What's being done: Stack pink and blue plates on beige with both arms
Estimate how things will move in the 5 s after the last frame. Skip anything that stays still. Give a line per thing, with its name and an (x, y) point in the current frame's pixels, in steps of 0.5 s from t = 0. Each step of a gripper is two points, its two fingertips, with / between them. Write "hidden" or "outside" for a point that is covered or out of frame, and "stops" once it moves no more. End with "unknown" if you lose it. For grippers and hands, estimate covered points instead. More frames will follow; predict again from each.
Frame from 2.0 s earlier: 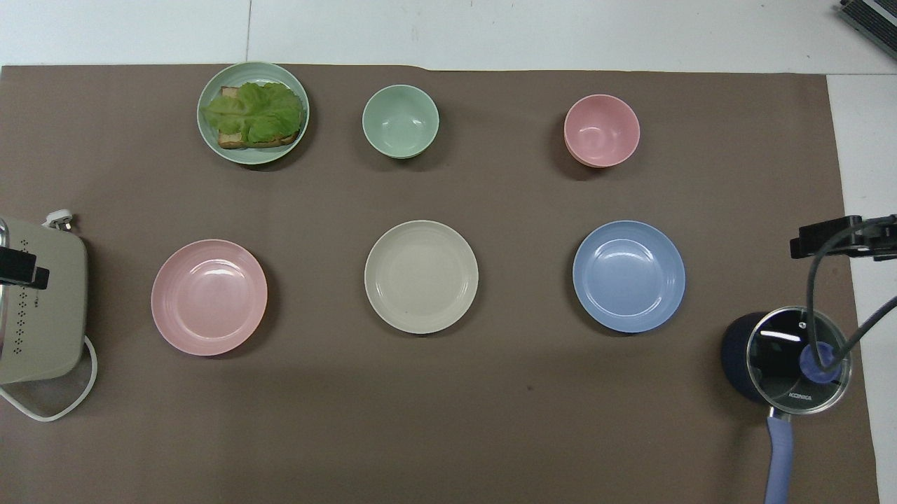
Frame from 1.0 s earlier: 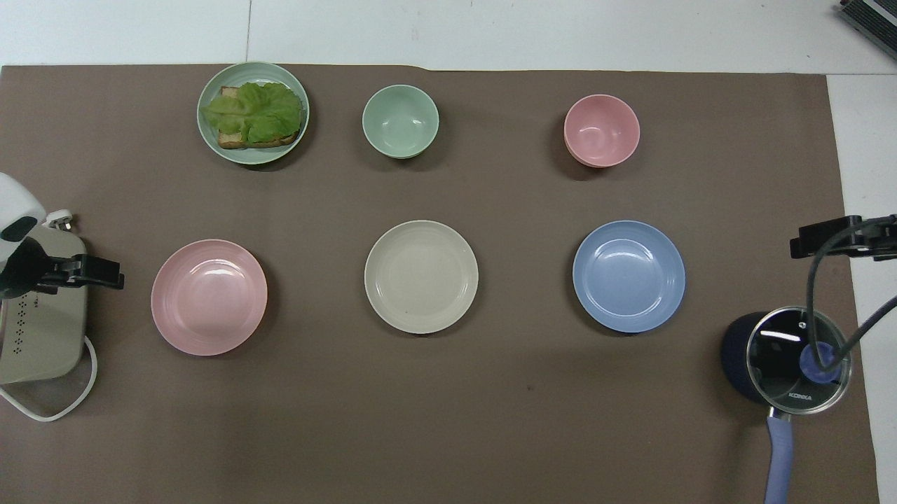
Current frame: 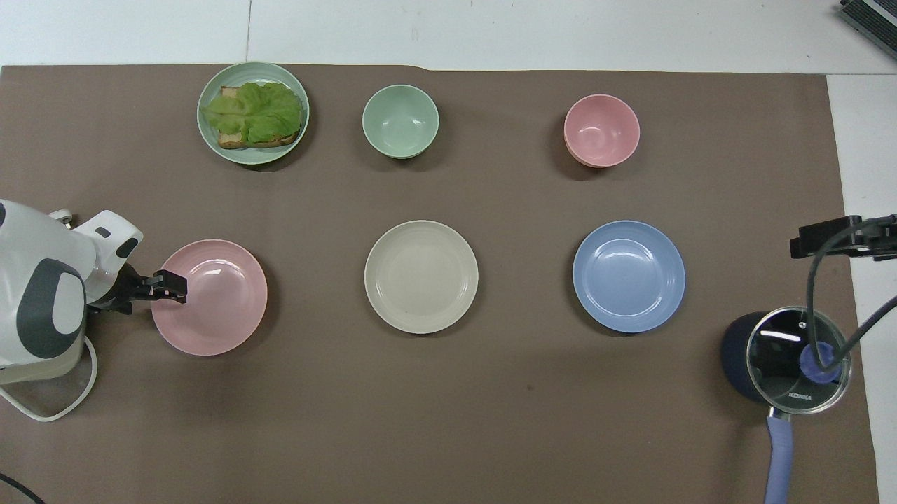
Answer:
pink plate: (209, 297) (211, 297) (213, 296) (243, 290) (311, 276) (385, 282) (426, 286) (424, 279) stops
robot's left gripper: (181, 295)/(131, 306) (174, 307)/(151, 312) (157, 313)/(153, 314) (155, 295)/(152, 296) (232, 287)/(229, 288) (336, 293)/(334, 294) (373, 298)/(370, 299) (383, 292)/(363, 298) (374, 268)/(327, 283) (231, 219)/(172, 230) (123, 209)/(51, 217)
robot's right gripper: (875, 251)/(797, 249) (875, 251)/(797, 249) (875, 251)/(797, 249) (875, 251)/(797, 249) (875, 251)/(797, 249) (875, 251)/(797, 249) (875, 251)/(797, 249) (877, 250)/(799, 248) (866, 247)/(790, 246) (796, 248)/(733, 251) (729, 257)/(678, 259)

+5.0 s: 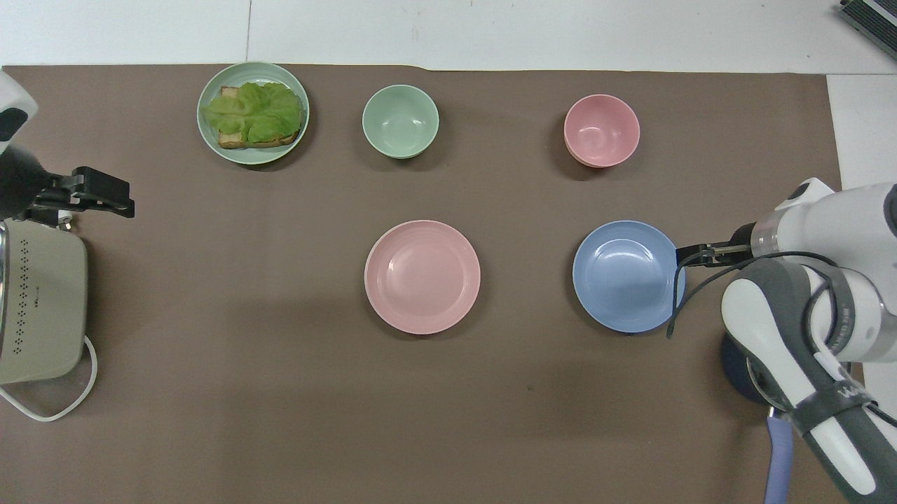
blue plate: (629, 276) (629, 276) (629, 276) (625, 270) (642, 260) (622, 253) (525, 248) (454, 254) (433, 262) (428, 270) (422, 277)
robot's right gripper: (732, 257)/(680, 260) (710, 259)/(664, 262) (692, 261)/(664, 263) (678, 262)/(674, 262) (696, 250)/(694, 250) (705, 243)/(703, 243) (586, 250)/(583, 250) (510, 259)/(507, 258) (488, 264)/(486, 264) (486, 269)/(483, 269) (495, 273)/(474, 271)

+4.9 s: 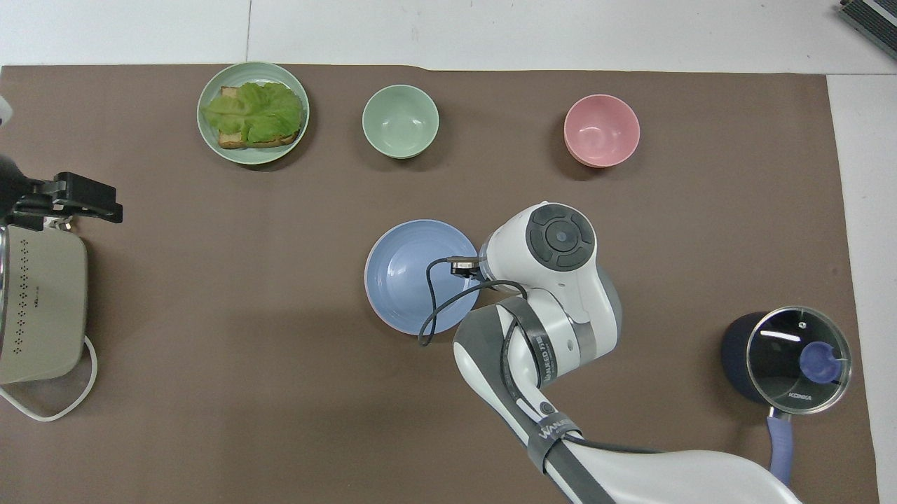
robot's right gripper: (489, 275)/(477, 274) (547, 235)/(496, 230) (648, 216)/(591, 209) (727, 238)/(668, 231) (831, 242)/(768, 237) outside/(835, 234) outside/(831, 239) (896, 239)/(815, 238) (889, 242)/(808, 242) (896, 248)/(814, 246) (895, 248)/(814, 247)

